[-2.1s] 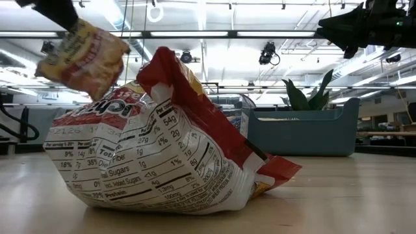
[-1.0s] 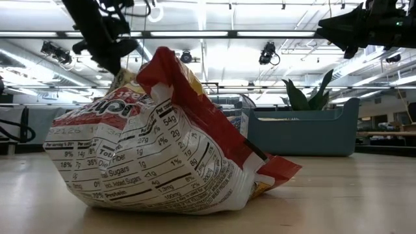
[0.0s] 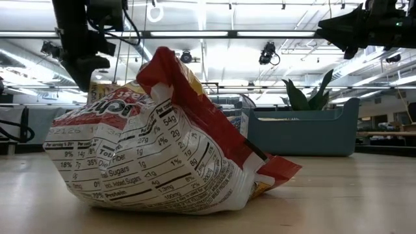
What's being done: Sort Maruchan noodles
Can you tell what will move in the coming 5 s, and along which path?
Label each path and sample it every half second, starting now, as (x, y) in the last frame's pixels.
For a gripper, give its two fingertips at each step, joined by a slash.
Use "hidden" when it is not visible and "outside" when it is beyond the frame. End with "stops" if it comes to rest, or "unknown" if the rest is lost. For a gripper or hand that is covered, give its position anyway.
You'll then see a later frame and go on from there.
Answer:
robot's left gripper: (86, 92)/(87, 93) (89, 83)/(92, 88) (107, 84)/(110, 87) (110, 101)/(114, 104) (112, 110)/(115, 113) (140, 70)/(143, 63) (131, 58)/(132, 40) (129, 110)/(115, 106) (136, 138)/(105, 146) (139, 155)/(105, 165) (130, 165)/(120, 169)

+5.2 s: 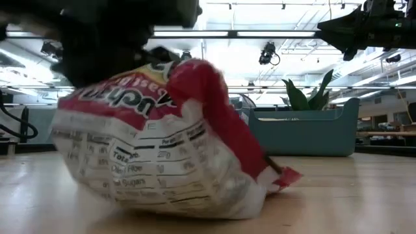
red Maruchan noodle packet: (166, 140) (120, 105) (138, 33) (146, 63) (159, 104) (151, 108) (142, 109) (140, 117) (140, 121) stops
robot's left gripper: (133, 142)/(132, 143) (130, 62)/(130, 62) (144, 7)/(144, 7) (146, 39)/(146, 39) (150, 83)/(150, 83) (117, 101)/(117, 101) (107, 93)/(106, 93) (144, 81)/(144, 82) (136, 116)/(137, 116) (157, 67)/(157, 67) (135, 57)/(135, 57)

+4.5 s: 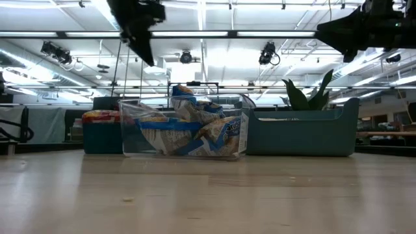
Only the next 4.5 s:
robot's left gripper: (155, 66)/(155, 66) (134, 57)/(134, 57) (123, 66)/(123, 66) (104, 55)/(104, 54) (79, 29)/(78, 28) (79, 32)/(76, 29) stops

